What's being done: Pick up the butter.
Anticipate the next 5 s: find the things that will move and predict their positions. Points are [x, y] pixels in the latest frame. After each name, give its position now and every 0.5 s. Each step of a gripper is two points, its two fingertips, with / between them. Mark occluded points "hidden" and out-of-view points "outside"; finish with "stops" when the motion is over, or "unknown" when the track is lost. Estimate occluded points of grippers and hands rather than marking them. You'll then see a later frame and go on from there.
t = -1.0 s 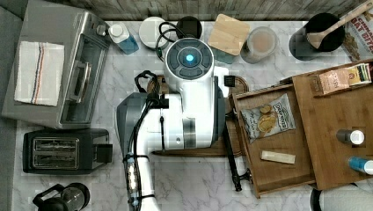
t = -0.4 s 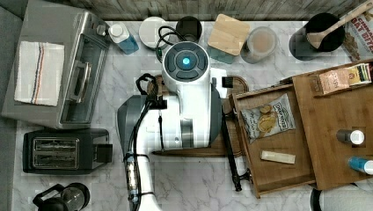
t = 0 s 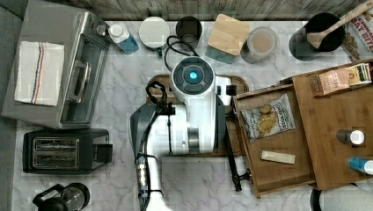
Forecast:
gripper: [196, 103]/[192, 99] [221, 120]/[218, 116] [265, 122]/[261, 114] [290, 141]/[285, 115] [291, 153]/[290, 126] [296, 165]/[300, 140] [287, 173]/[292, 149] [279, 170]/[284, 148] [280, 161]/[282, 152] [280, 162]/[281, 154] [278, 162]/[279, 157]

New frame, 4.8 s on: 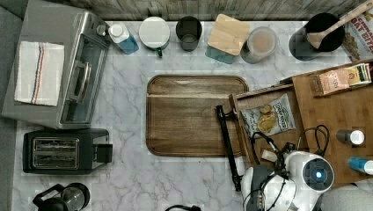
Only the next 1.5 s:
pale yellow butter stick: [277, 159] [274, 161] [267, 164] [239, 160]
gripper: [280, 161]/[281, 156] [280, 163]/[280, 158] [274, 169]/[275, 164] [236, 160]/[236, 155]

